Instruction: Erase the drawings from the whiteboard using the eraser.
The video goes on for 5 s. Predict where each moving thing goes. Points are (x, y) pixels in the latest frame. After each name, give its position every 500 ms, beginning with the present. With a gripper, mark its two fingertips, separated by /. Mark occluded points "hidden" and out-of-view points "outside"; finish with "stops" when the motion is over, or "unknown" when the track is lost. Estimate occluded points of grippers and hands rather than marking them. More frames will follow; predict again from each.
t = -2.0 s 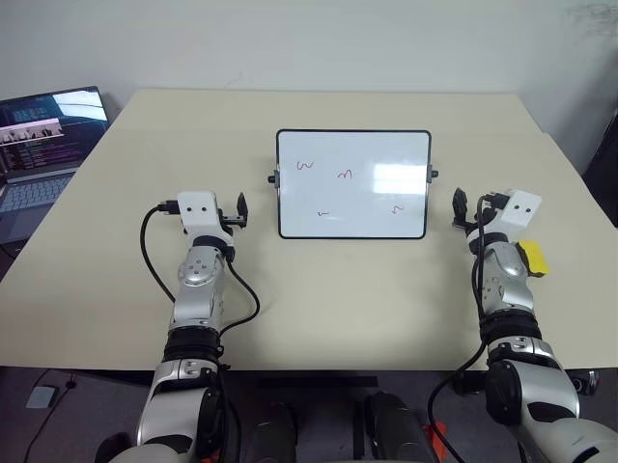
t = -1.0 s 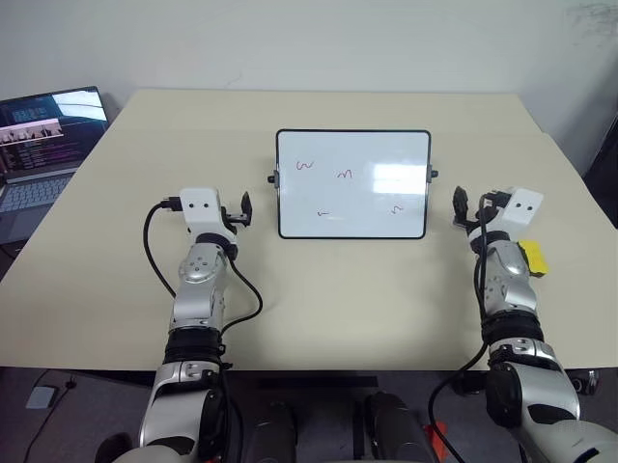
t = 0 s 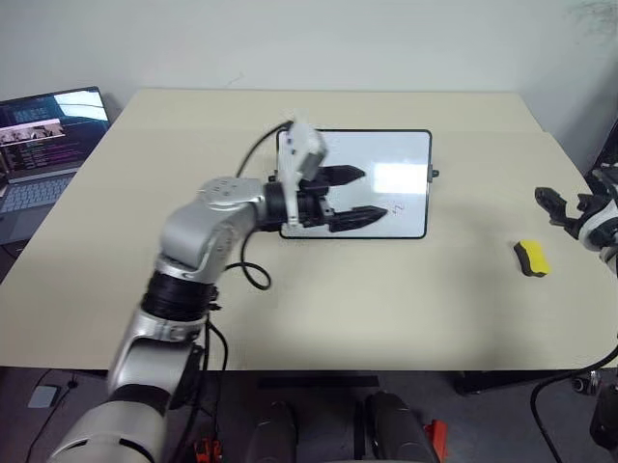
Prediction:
yellow and black eraser: (532, 258) (532, 258) (532, 258) (533, 249) (533, 239) (448, 116) (299, 129) (287, 138) hidden hidden hidden
left gripper: (387, 211)/(366, 174) (403, 247)/(382, 210) (403, 249)/(382, 212) (394, 242)/(373, 206) (385, 234)/(364, 200) (306, 215)/(278, 188) (288, 226)/(257, 200) (289, 229)/(257, 204) (289, 230)/(258, 205) (280, 227)/(247, 201) (278, 227)/(245, 200)
right gripper: (536, 189)/(581, 195) (518, 235)/(557, 241) (516, 246)/(546, 252) (520, 242)/(541, 244) (524, 237)/(536, 235) (437, 117)/(452, 112) (290, 134)/(302, 127) (286, 145)/(296, 137) (295, 156)/(303, 148) (283, 174)/(290, 165) (304, 155)/(313, 147)

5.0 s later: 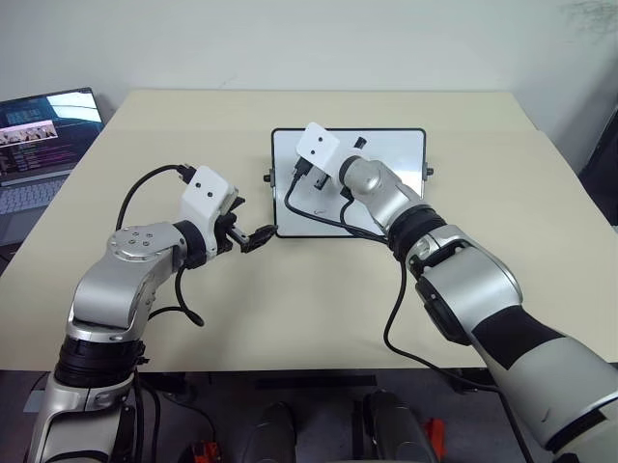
yellow and black eraser: hidden hidden (309, 159) (373, 160) (435, 182) (441, 188) (444, 181) (441, 175) (438, 163) (431, 152) (395, 151)
left gripper: (278, 227)/(245, 200) (280, 226)/(248, 198) (282, 225)/(252, 196) (274, 227)/(246, 193) (265, 235)/(241, 199) (260, 236)/(237, 199) (256, 232)/(233, 195) (257, 228)/(233, 190) (259, 221)/(233, 183) (259, 217)/(232, 179) (263, 229)/(237, 194)
right gripper: (306, 153)/(315, 146) (304, 158)/(313, 150) (304, 164)/(313, 156) (364, 168)/(376, 156) (425, 190)/(438, 175) (431, 197)/(443, 180) (434, 190)/(448, 174) (432, 184)/(445, 168) (429, 173)/(443, 157) (422, 162)/(436, 146) (387, 159)/(400, 145)

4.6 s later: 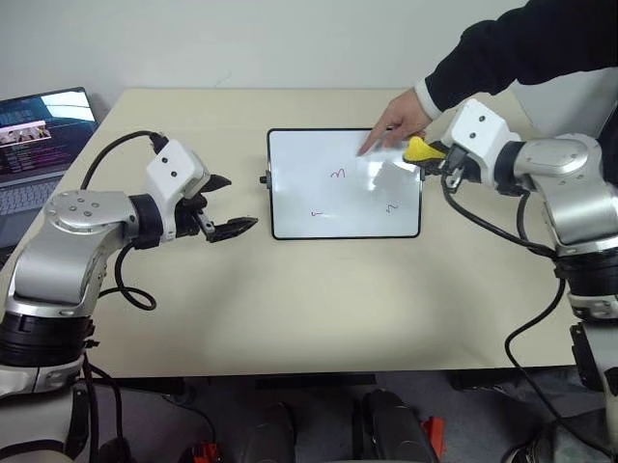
yellow and black eraser: (422, 152) (391, 150) (360, 148) (342, 157) (333, 172) (339, 167) (341, 169) (361, 178) (427, 152) (468, 137) (450, 139)
left gripper: (258, 220)/(232, 183) (263, 231)/(238, 196) (269, 242)/(244, 209) (274, 245)/(249, 212) (275, 245)/(251, 212) (274, 245)/(250, 211) (274, 241)/(250, 207) (272, 234)/(248, 199) (265, 223)/(241, 186) (263, 219)/(239, 179) (264, 221)/(241, 180)
right gripper: (413, 162)/(428, 146) (383, 159)/(395, 145) (353, 156)/(363, 144) (337, 164)/(344, 153) (329, 179)/(334, 167) (334, 173)/(341, 162) (335, 176)/(343, 164) (354, 186)/(363, 172) (419, 161)/(432, 145) (458, 146)/(474, 130) (439, 150)/(455, 132)

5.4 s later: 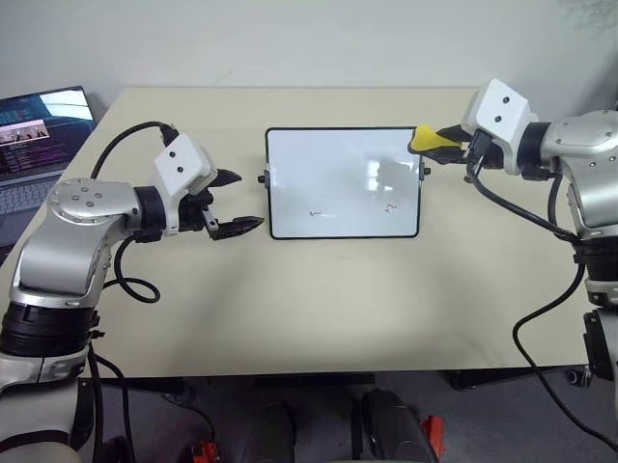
yellow and black eraser: (432, 141) (387, 164) (342, 186) (326, 182) (315, 204) (328, 215) (385, 193) (442, 171) (466, 179) (461, 174) (444, 168)
left gripper: (265, 219)/(242, 178) (270, 237)/(250, 199) (275, 256)/(258, 219) (274, 268)/(258, 231) (275, 264)/(258, 229) (275, 259)/(256, 224) (271, 250)/(253, 212) (268, 240)/(250, 200) (261, 236)/(243, 194) (261, 236)/(244, 195) (270, 239)/(254, 198)
right gripper: (420, 153)/(436, 133) (377, 174)/(390, 156) (335, 195)/(344, 179) (322, 190)/(328, 176) (312, 211)/(316, 198) (325, 221)/(328, 209) (380, 200)/(386, 186) (435, 179)/(444, 164) (459, 187)/(469, 171) (453, 183)/(465, 166) (436, 177)/(448, 160)

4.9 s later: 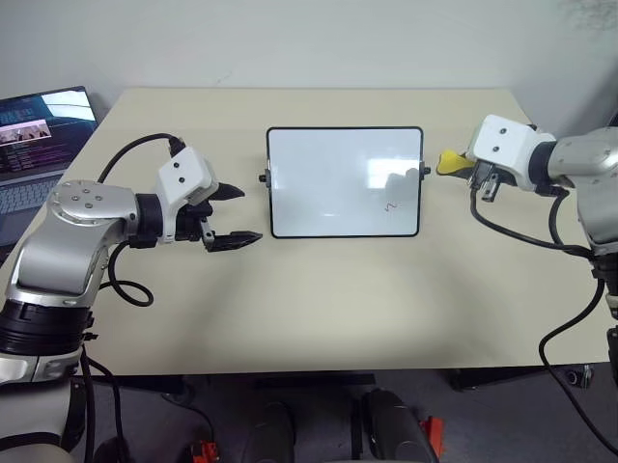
yellow and black eraser: (456, 165) (395, 182) (386, 183) (373, 227) (388, 195) (392, 181) hidden hidden (495, 147) (520, 204) (538, 246)
left gripper: (263, 235)/(245, 194) (301, 255)/(287, 216) (303, 255)/(288, 216) (295, 252)/(279, 212) (295, 250)/(279, 210) (294, 249)/(279, 209) (294, 248)/(278, 209) (301, 248)/(286, 208) (321, 248)/(305, 207) (381, 266)/(367, 224) (410, 274)/(397, 233)
right gripper: (448, 174)/(461, 156) (389, 190)/(397, 176) (381, 191)/(388, 177) (370, 233)/(375, 221) (384, 202)/(390, 189) (388, 194)/(394, 182) (390, 209)/(395, 197) (418, 192)/(425, 180) (474, 156)/(489, 145) (513, 204)/(527, 197) (529, 240)/(547, 235)

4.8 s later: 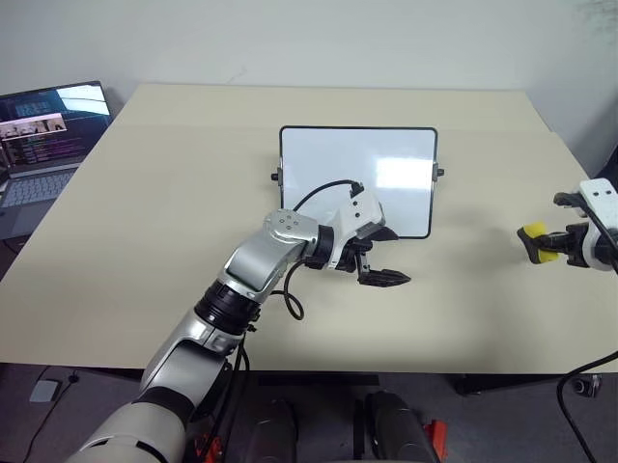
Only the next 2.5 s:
yellow and black eraser: (537, 243) (540, 251) (543, 257) stops
left gripper: (411, 279)/(399, 237) (409, 268)/(395, 228) (382, 242)/(361, 206) (285, 192)/(246, 176) (253, 202)/(208, 197) (257, 209)/(212, 205)
right gripper: (531, 241)/(543, 236) (526, 238)/(553, 232) (509, 227)/(547, 218) (462, 200)/(500, 190) (443, 203)/(485, 204) (435, 210)/(476, 213)

